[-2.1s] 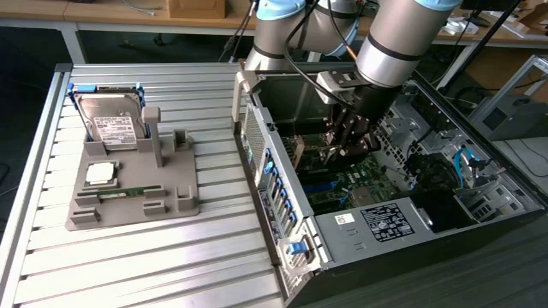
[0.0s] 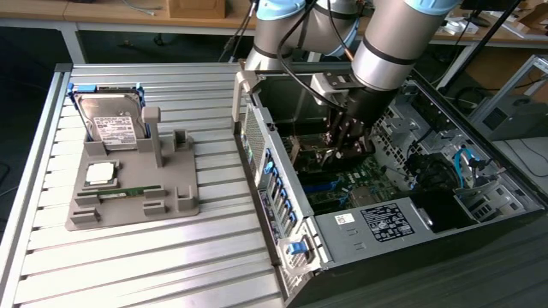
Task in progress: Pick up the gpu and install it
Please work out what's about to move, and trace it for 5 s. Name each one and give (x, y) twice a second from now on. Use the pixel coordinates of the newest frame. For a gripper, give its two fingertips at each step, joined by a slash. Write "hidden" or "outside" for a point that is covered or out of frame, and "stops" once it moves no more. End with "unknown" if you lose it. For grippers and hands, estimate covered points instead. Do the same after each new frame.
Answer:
graphics card with metal bracket: (321, 161) (320, 162) (319, 162) (318, 163) (318, 164) (317, 165) (317, 167) (316, 168) (316, 170) stops
gripper: (330, 154)/(334, 161) (330, 156)/(334, 163) (329, 157)/(333, 164) (328, 158)/(331, 165) (326, 158)/(330, 166) (326, 160)/(329, 167) (327, 162)/(330, 169) (327, 163)/(330, 171) stops

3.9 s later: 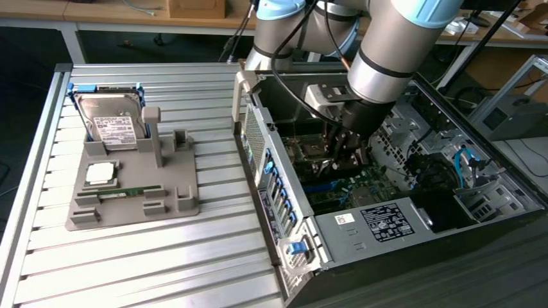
graphics card with metal bracket: (316, 169) (316, 171) (315, 172) (315, 173) (314, 174) (314, 175) (313, 177) stops

